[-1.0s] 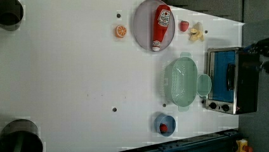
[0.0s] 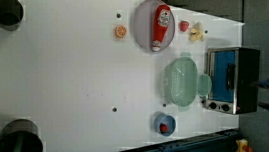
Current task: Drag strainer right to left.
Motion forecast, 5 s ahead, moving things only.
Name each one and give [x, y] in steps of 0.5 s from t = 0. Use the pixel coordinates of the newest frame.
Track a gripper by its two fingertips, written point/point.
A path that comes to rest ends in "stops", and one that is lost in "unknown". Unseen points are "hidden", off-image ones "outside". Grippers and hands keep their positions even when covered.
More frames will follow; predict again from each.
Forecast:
green oval strainer: [182, 82] [182, 82] [182, 82] [177, 82] [173, 79] [164, 78] [154, 83] [143, 83] [131, 82] [119, 81] [111, 80]
black robot gripper: [250, 84]/[257, 104] [189, 85]/[199, 101] [173, 74]/[179, 91] [163, 72]/[165, 90] [160, 69]/[162, 88] [153, 68]/[155, 89] [141, 72]/[143, 93] [129, 73]/[130, 94] [115, 71]/[117, 93] [102, 69]/[105, 92] [92, 70]/[95, 92]

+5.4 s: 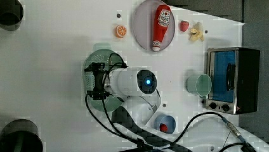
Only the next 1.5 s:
black robot gripper: [85, 70]/[87, 93] [136, 66]/[141, 90] [187, 62]/[194, 88] [215, 60]/[224, 87]

